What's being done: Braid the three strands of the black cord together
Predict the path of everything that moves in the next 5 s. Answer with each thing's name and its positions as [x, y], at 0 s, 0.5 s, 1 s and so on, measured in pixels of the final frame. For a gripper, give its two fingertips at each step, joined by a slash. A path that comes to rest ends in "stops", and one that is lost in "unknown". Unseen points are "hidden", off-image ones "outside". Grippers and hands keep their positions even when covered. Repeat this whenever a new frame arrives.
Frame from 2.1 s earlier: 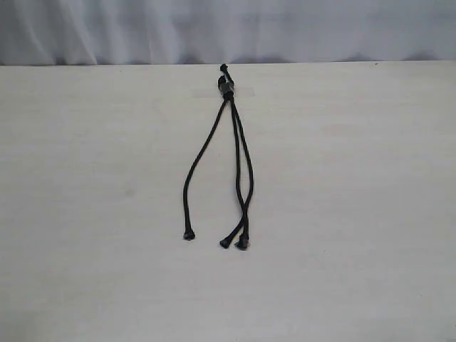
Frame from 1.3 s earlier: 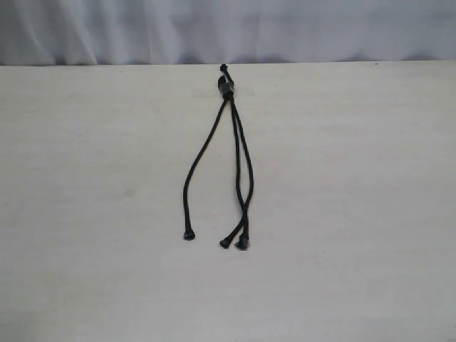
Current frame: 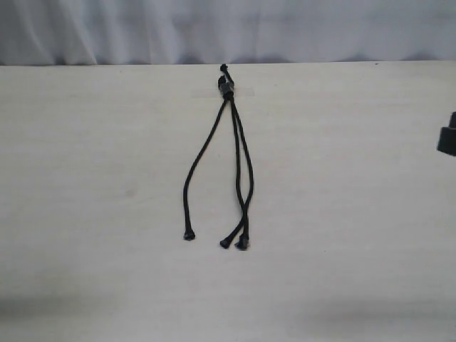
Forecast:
black three-strand cord: [226, 164] [226, 164] [226, 164] [221, 163] [215, 162] [211, 162] [212, 161] [218, 158] [224, 156] [227, 161] [229, 162]
robot's left gripper: outside [62, 190]/[62, 190] [86, 192]/[86, 192] [88, 189]/[88, 189] [89, 189]/[89, 189] [89, 191]/[89, 191] [90, 191]/[90, 191] [108, 193]/[108, 193] [137, 187]/[137, 187] [138, 181]/[139, 181] [178, 164]/[203, 179]
robot's right gripper: [450, 126]/[453, 126] [303, 169]/[306, 169] [225, 181]/[244, 177] [235, 200]/[243, 196] [180, 179]/[183, 178] [153, 191]/[181, 187] [186, 220]/[204, 210] [224, 181]/[227, 179] [277, 181]/[280, 180] [252, 198]/[270, 197] [281, 162]/[304, 169]

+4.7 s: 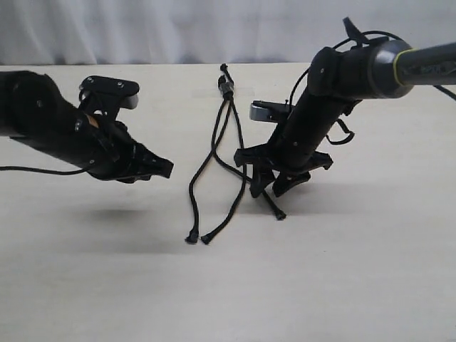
black three-strand cord: [229, 162] [229, 162] [226, 162] [219, 161] [215, 160] [223, 162] [231, 164] [236, 164] [238, 165] [239, 161] [240, 155]
robot's left gripper: [142, 171]/[153, 174] [214, 197]/[236, 216] [240, 214]/[241, 214] [192, 199]/[192, 200] [181, 191]/[182, 192] [229, 214]/[229, 214] [226, 209]/[245, 224] [158, 139]/[181, 155] [142, 163]/[167, 179] [147, 162]/[172, 177] [148, 159]/[173, 174]
robot's right gripper: [250, 192]/[274, 193] [308, 158]/[330, 168] [297, 172]/[316, 182] [294, 168]/[313, 178] [294, 168]/[313, 178] [294, 169]/[313, 179] [293, 169]/[312, 180] [275, 189]/[293, 189] [247, 226]/[272, 215] [264, 215]/[266, 213] [274, 169]/[275, 166]

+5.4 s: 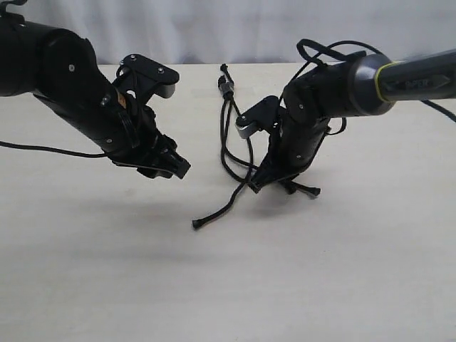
black three-strand cord: [241, 152] [240, 145] [236, 152] [232, 158] [229, 163] stops
robot's left gripper: [149, 157]/[174, 173] [152, 151]/[177, 166] [153, 150]/[178, 164] [180, 205]/[180, 205] [192, 217]/[192, 217] [184, 220]/[184, 220] [87, 169]/[87, 169] [12, 191]/[12, 191] outside outside outside
robot's right gripper: [281, 182]/[283, 180] [276, 158]/[278, 156] [265, 179]/[267, 177] [243, 233]/[246, 232] [238, 234]/[241, 234] [234, 218]/[257, 215] [297, 162]/[322, 164] [410, 193]/[413, 192] [445, 189]/[449, 188] outside outside

